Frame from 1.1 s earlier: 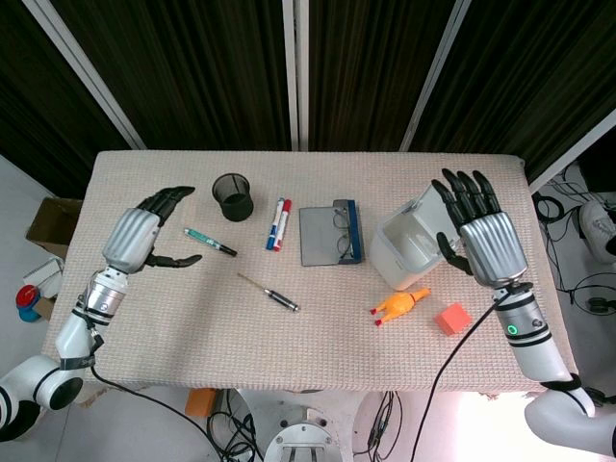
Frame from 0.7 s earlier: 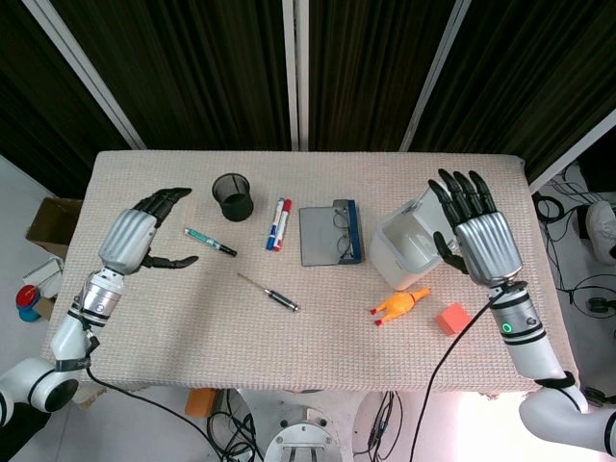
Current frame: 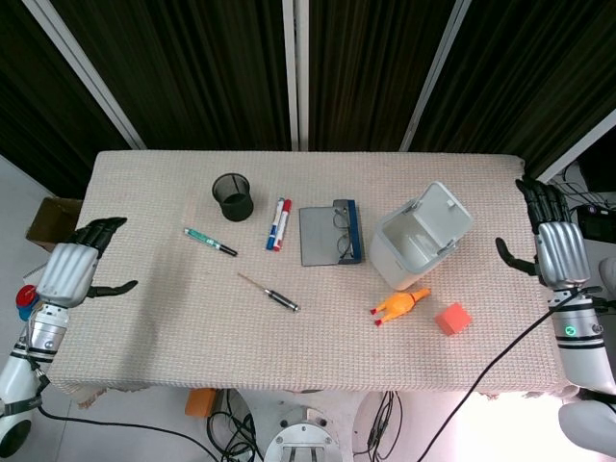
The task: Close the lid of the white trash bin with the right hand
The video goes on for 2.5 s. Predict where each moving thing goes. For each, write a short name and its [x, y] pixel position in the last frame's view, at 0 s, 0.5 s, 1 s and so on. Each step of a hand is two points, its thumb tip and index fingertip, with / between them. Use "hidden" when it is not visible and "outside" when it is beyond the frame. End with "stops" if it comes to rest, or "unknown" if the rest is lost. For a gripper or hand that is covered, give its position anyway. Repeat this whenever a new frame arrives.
right robot hand: [499, 240]/[517, 181] [482, 253]/[496, 198] [449, 266]/[454, 210] [429, 281]/[424, 227] [423, 287]/[413, 236] [423, 286]/[413, 237]

